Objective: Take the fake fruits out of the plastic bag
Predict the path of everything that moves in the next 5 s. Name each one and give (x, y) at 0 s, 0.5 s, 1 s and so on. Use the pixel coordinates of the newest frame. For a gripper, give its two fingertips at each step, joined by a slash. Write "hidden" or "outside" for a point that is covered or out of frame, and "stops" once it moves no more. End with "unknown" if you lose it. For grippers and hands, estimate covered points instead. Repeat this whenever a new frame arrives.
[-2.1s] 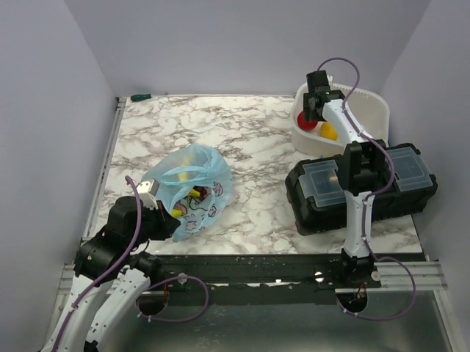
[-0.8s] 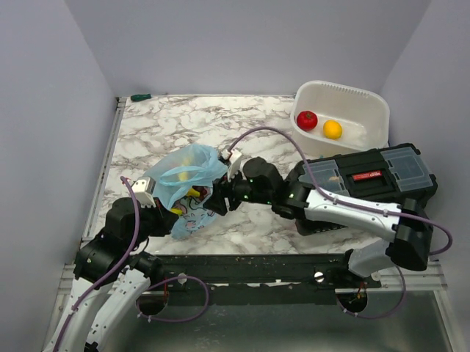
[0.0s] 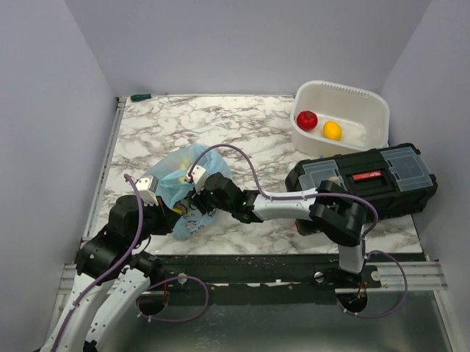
light blue plastic bag: (189, 190) (190, 190) (189, 190) (192, 193) (194, 202) (195, 206) stops
yellow banana bunch: (184, 201) (184, 201) (183, 201) (185, 199) (192, 202) (194, 207) (199, 210) (200, 211) (199, 208) (199, 209) (200, 214)
robot's right gripper: (191, 202)/(198, 193) (187, 198)/(196, 186) (185, 194)/(188, 189) (189, 192)/(191, 189) (194, 213)/(196, 211) (199, 225)/(200, 222) (208, 230)/(213, 221) (205, 230)/(213, 217) (201, 223)/(205, 217) (188, 220)/(192, 216) (194, 236)/(197, 232)

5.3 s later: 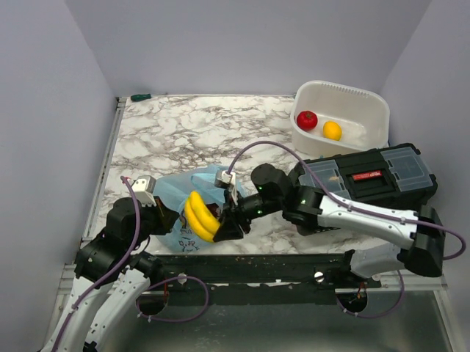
yellow banana bunch: (201, 217) (274, 145) (345, 86) (356, 100) (341, 120) stops
robot's right gripper: (214, 238)/(215, 231) (257, 143)/(265, 141) (318, 95)/(326, 98) (337, 103)/(344, 107) (331, 122)/(337, 124) (325, 123)/(339, 128) (320, 110)/(338, 116) (249, 154)/(267, 153) (216, 219)/(231, 209) (198, 219)/(208, 213) (199, 211)/(209, 207)

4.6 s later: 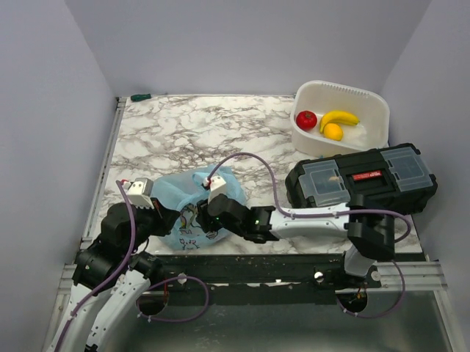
dark red grape bunch: hidden hidden hidden hidden (197, 208) (196, 211) (195, 211) (205, 182) (238, 139) (286, 112) (305, 122)
robot's right gripper: (197, 219)/(206, 213) (200, 210)/(210, 206) (208, 208)/(221, 203) (207, 207)/(211, 205) (200, 201)/(203, 200) (200, 207)/(202, 206) (198, 203)/(199, 201) (204, 172)/(206, 171) (234, 126)/(236, 125) (321, 83)/(323, 84) (325, 105)/(326, 106)

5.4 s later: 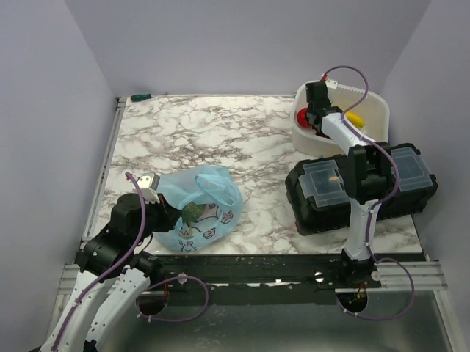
robot's left gripper: (180, 211)/(180, 211) (180, 211)/(180, 211) (180, 211)/(180, 211) (180, 211)/(181, 211) (182, 211)/(183, 211) (183, 212)/(183, 212) (190, 223)/(191, 223) (190, 231)/(190, 231) stops
robot's right gripper: (314, 118)/(318, 119) (312, 111)/(324, 115) (276, 112)/(293, 114) (217, 188)/(230, 172) (199, 238)/(204, 230) (209, 241)/(212, 236) (194, 238)/(198, 233) (194, 249)/(198, 244) (194, 241)/(199, 235) (188, 236)/(194, 229) (190, 236)/(197, 227)

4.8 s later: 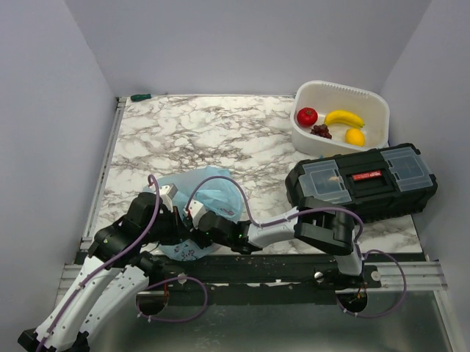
green netted melon: hidden hidden (206, 203) (203, 205) (201, 207) (198, 211) (202, 210) (200, 210) stops
robot's left gripper: (191, 234)/(192, 234) (191, 234)/(192, 234) (191, 234)/(192, 234) (186, 220)/(187, 220) (179, 211)/(179, 211) (169, 207)/(169, 207) (187, 214)/(188, 214) (191, 215)/(191, 215) (195, 219)/(195, 219) stops
robot's right gripper: (190, 237)/(196, 229) (192, 232)/(196, 227) (197, 226)/(197, 226) (201, 224)/(201, 224) (202, 218)/(202, 218) (201, 218)/(201, 218) (202, 231)/(202, 231) (202, 236)/(203, 234) (203, 238)/(208, 231) (209, 242)/(216, 227) (202, 245)/(209, 228)

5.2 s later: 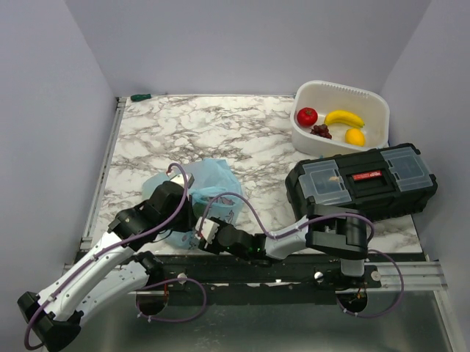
green netted melon: (199, 206) (200, 203) (199, 204) (198, 199) (202, 209) (235, 170) (274, 116) hidden (356, 108) (368, 116) (366, 116)
robot's left gripper: (196, 220)/(197, 220) (194, 218)/(194, 218) (191, 216)/(192, 216) (188, 215)/(188, 215) stops
robot's right gripper: (202, 239)/(208, 226) (206, 221)/(206, 221) (193, 216)/(193, 216) (193, 218)/(193, 218) (202, 219)/(202, 219) (197, 206)/(197, 206) (259, 115)/(259, 115) (325, 91)/(325, 91) (349, 96)/(349, 96) (343, 105)/(346, 107) (335, 99)/(349, 106)

